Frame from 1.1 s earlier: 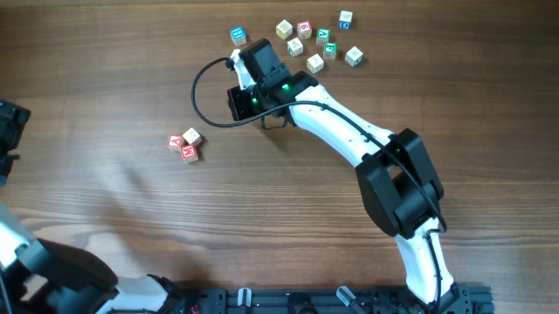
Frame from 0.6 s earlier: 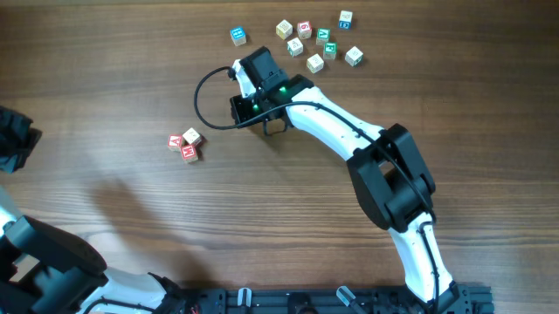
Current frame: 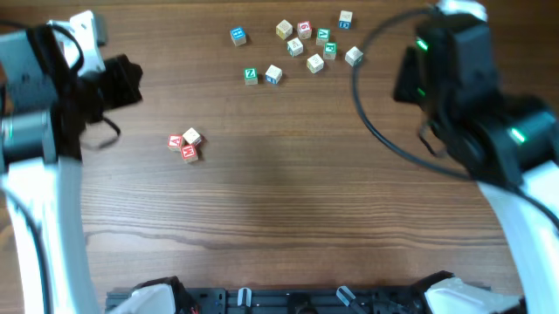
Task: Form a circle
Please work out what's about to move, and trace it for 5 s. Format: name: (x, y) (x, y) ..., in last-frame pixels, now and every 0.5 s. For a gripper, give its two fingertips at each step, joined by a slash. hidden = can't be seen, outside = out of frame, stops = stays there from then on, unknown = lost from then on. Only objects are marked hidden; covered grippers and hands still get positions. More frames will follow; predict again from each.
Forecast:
robot's left gripper: (139, 72)/(139, 72) (109, 171)/(170, 171) (111, 182)/(173, 182) (112, 182)/(173, 182) (112, 183)/(173, 182) (112, 183)/(173, 182) (112, 183)/(173, 182) (112, 183)/(173, 182) (118, 180)/(179, 185) (166, 161)/(216, 178) (170, 163)/(217, 175)
robot's right gripper: (411, 58)/(445, 63) (445, 105)/(509, 128) (450, 102)/(512, 127) outside (482, 155)/(476, 184) (447, 147)/(471, 158) (425, 154)/(463, 163) stops

